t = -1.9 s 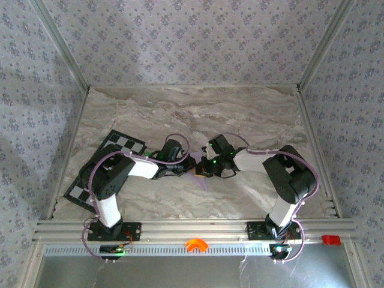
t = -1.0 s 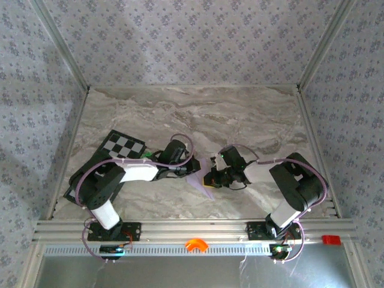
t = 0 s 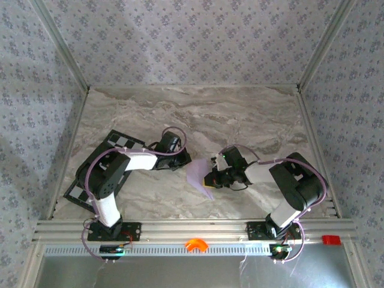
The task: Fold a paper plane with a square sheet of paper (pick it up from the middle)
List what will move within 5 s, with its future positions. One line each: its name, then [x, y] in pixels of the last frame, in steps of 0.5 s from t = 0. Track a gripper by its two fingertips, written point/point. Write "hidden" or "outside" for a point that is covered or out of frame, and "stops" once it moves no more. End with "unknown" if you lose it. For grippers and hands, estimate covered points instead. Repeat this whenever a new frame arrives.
robot's left gripper: [189, 160]/[190, 160] [186, 154]/[187, 153] [199, 168]/[199, 168] stops
robot's right gripper: [204, 185]/[204, 185] [204, 185]/[204, 185] [205, 185]/[205, 185] [203, 182]/[203, 182] [206, 189]/[206, 189] [215, 200]/[215, 200] [216, 191]/[217, 191] [208, 192]/[209, 192] [213, 195]/[218, 197] stops

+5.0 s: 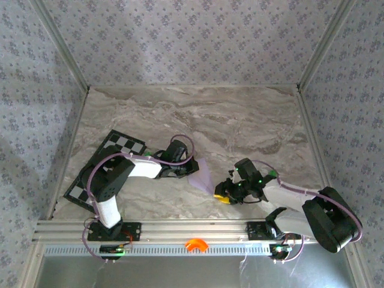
lavender folded paper: [202, 177] [202, 177] [202, 177] [202, 176] [202, 176] [204, 164] [211, 156] [220, 148] [223, 153] [214, 159] [208, 164]
robot's left gripper: [198, 168]/[198, 168] [198, 168]/[198, 168] [198, 168]/[198, 168] [198, 168]/[198, 168] [197, 168]/[198, 167] [191, 157]/[194, 155] [175, 157]/[180, 154] [160, 158]/[166, 154] [147, 163]/[154, 157] [145, 165]/[151, 160] [147, 167]/[154, 161]
robot's right gripper: [214, 195]/[218, 199] [213, 195]/[218, 199] [211, 192]/[216, 194] [210, 185]/[214, 188] [213, 188]/[213, 188] [215, 181]/[216, 181] [223, 173]/[223, 173] [231, 166]/[231, 166] [230, 170]/[230, 170] [207, 185]/[211, 183] [205, 172]/[209, 172]

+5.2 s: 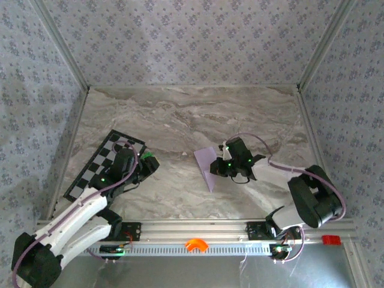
lavender folded paper: [207, 165] [206, 167] [206, 171] stops
robot's left gripper: [150, 168]/[157, 162] [154, 169]/[160, 164] [161, 169]/[165, 166] [182, 165]/[184, 165] [202, 161]/[202, 160] [200, 163]/[200, 163] [199, 166]/[200, 166] stops
robot's right gripper: [210, 170]/[211, 170] [206, 174]/[206, 174] [203, 177]/[203, 177] [224, 164]/[225, 165] [222, 171]/[224, 173] [219, 172]/[224, 175] [215, 174]/[221, 178] [213, 173]/[217, 177] [210, 169]/[214, 173] [208, 167]/[211, 170] [210, 167]/[212, 168]

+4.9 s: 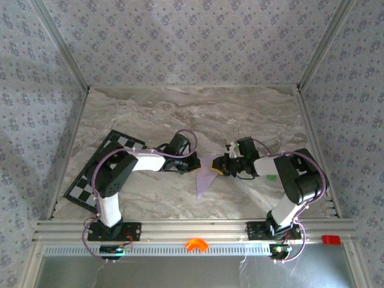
robot's left gripper: [200, 166]/[200, 166] [200, 166]/[200, 166] [197, 163]/[201, 161] [198, 177]/[204, 178] [202, 180]/[209, 184] [199, 181]/[203, 185] [200, 182]/[203, 184] [200, 182]/[201, 183] [200, 182]/[201, 182] stops
robot's right gripper: [210, 167]/[212, 169] [210, 169]/[211, 169] [212, 167]/[212, 168] [215, 165]/[216, 165] [215, 165]/[215, 165] [215, 165]/[215, 165] [215, 165]/[215, 165] [215, 165]/[215, 165] [215, 165]/[215, 165] [214, 165]/[214, 165] [217, 161]/[221, 166]

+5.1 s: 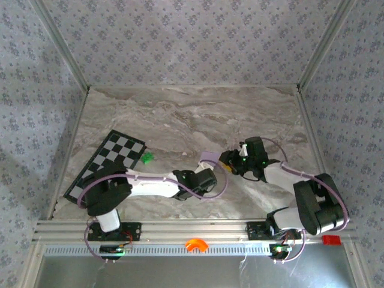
robot's right gripper: [219, 159]/[224, 165] [224, 160]/[229, 165] [225, 163]/[230, 168] [225, 164]/[230, 170] [224, 166]/[228, 170] [220, 162]/[227, 169] [218, 164]/[223, 170] [217, 166]/[219, 170] [217, 169]/[218, 170] stops

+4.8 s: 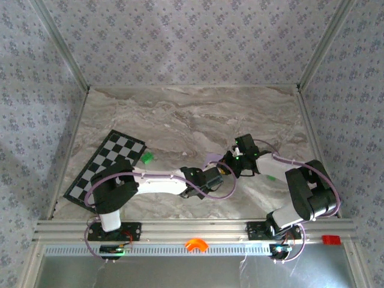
robot's right gripper: [216, 168]/[217, 168] [216, 168]/[216, 168] [215, 167]/[218, 170] [225, 159]/[231, 165] [224, 166]/[227, 168] [213, 168]/[214, 169] [210, 166]/[211, 166] [209, 165]/[210, 166] [207, 165]/[208, 166] stops

